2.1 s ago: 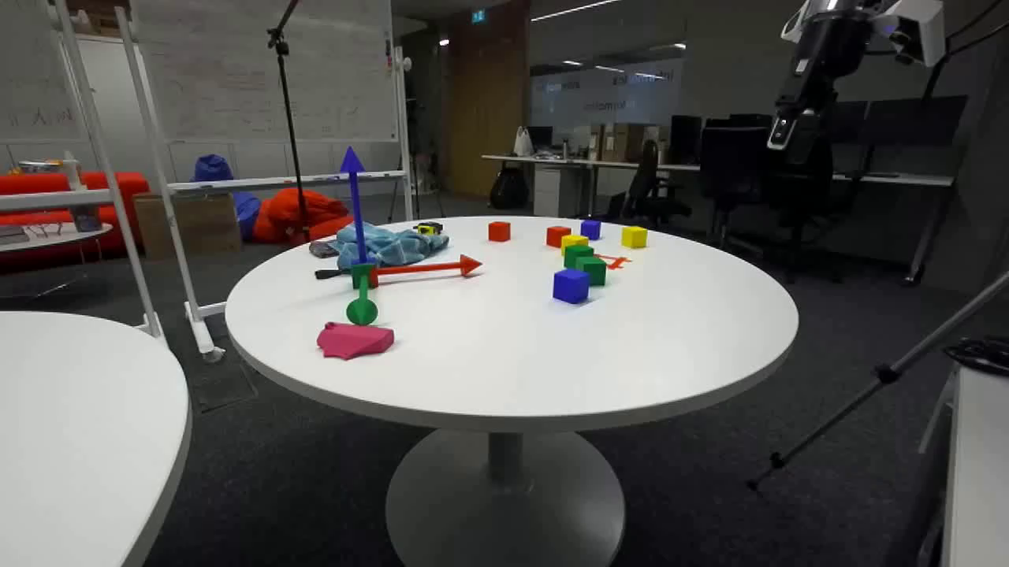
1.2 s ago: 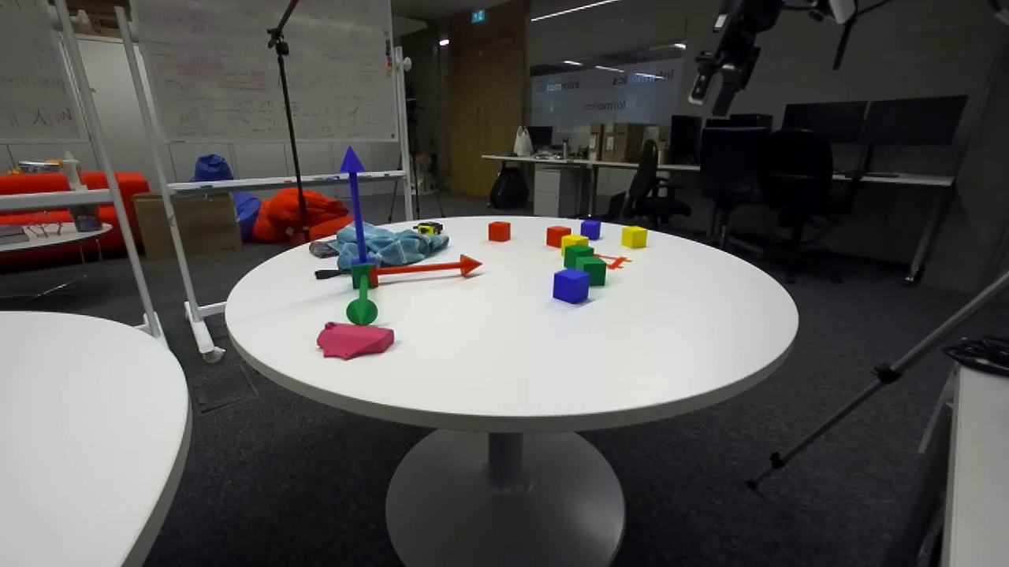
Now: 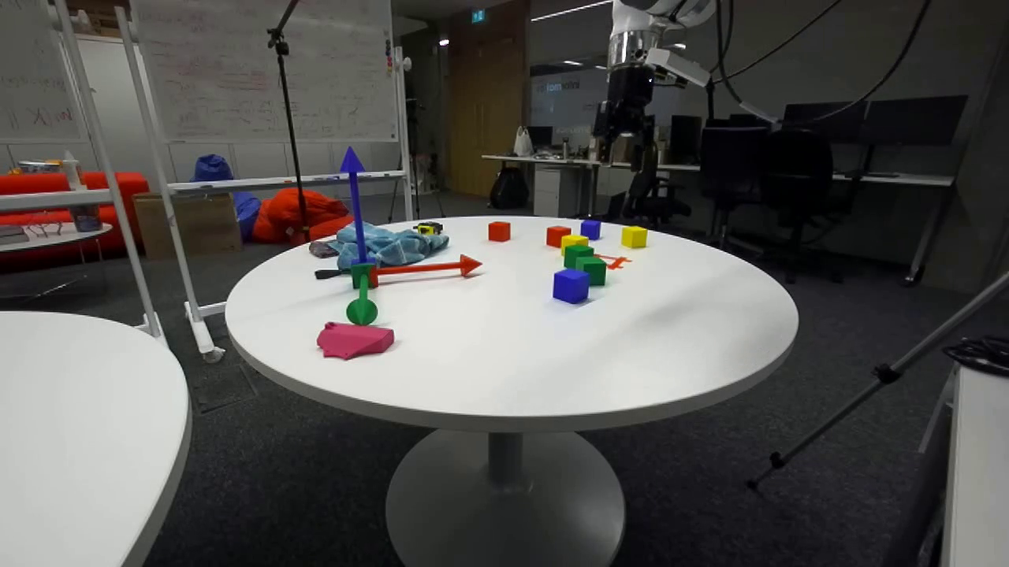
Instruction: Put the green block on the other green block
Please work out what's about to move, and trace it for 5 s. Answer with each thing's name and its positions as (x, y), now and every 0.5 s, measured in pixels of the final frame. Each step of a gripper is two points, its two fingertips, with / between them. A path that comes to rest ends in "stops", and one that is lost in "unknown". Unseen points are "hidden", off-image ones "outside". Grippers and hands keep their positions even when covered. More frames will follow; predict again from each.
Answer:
gripper: (635, 172)/(607, 168) (607, 185)/(578, 180) (599, 211)/(570, 208) (600, 243)/(571, 243) (604, 250)/(576, 249) (601, 253)/(573, 253) (603, 257)/(575, 257) (603, 262)/(575, 263) (602, 267)/(574, 269) stops

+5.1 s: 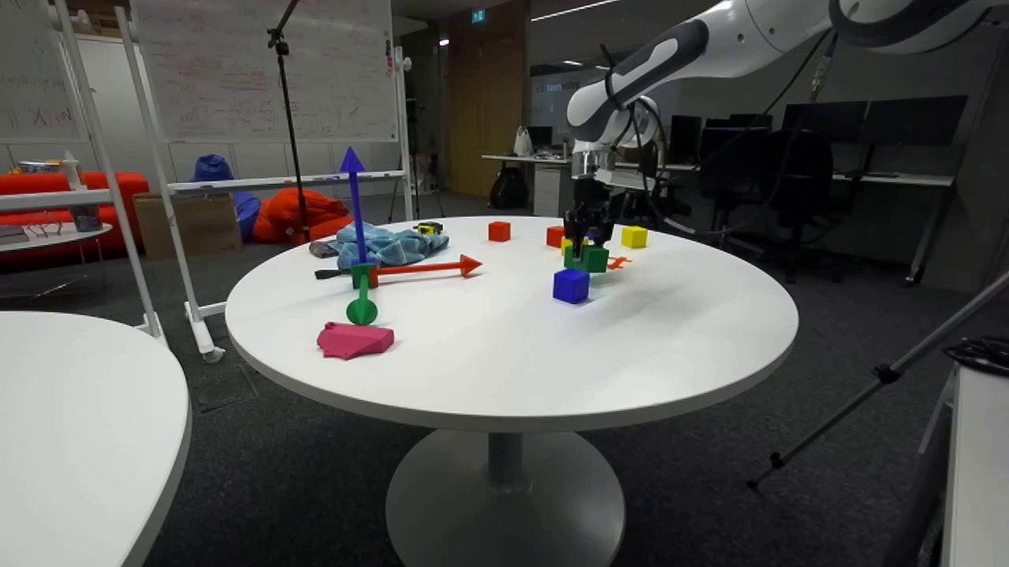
green block: (594, 258) (605, 228) (606, 196) (599, 184) (594, 191) (593, 203) (591, 216) (588, 222) (583, 227) stops
gripper: (596, 262)/(579, 262) (607, 234)/(590, 234) (608, 192)/(591, 193) (602, 181)/(585, 182) (595, 192)/(579, 193) (593, 203)/(577, 205) (593, 218)/(577, 221) (590, 219)/(574, 221) (584, 226)/(569, 229) stops

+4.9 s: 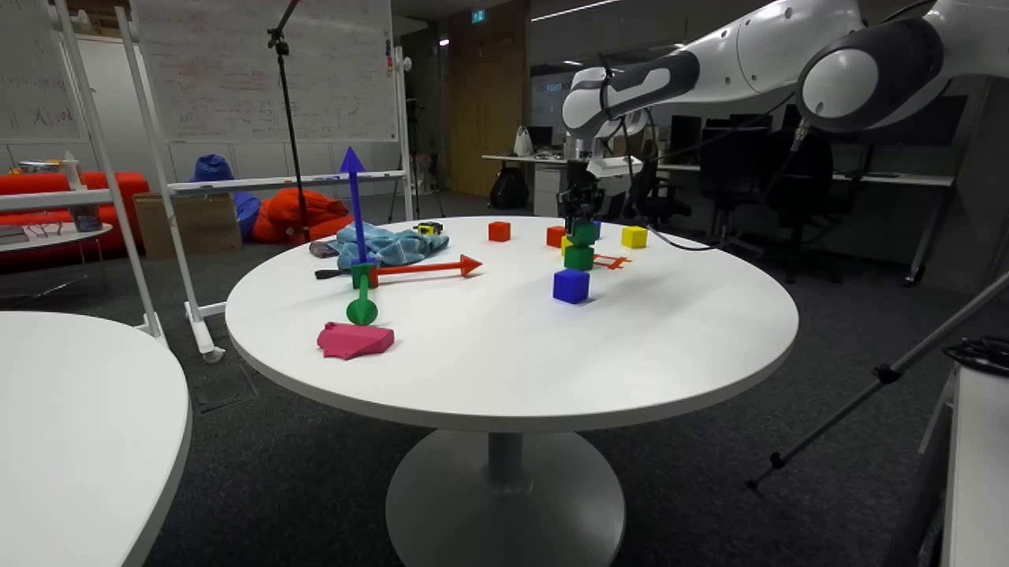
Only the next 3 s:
gripper: (586, 232)/(570, 236) (587, 235)/(572, 238) (593, 241)/(575, 246) (596, 242)/(571, 249) (592, 227)/(567, 233) (588, 190)/(562, 194) (590, 162)/(563, 164)

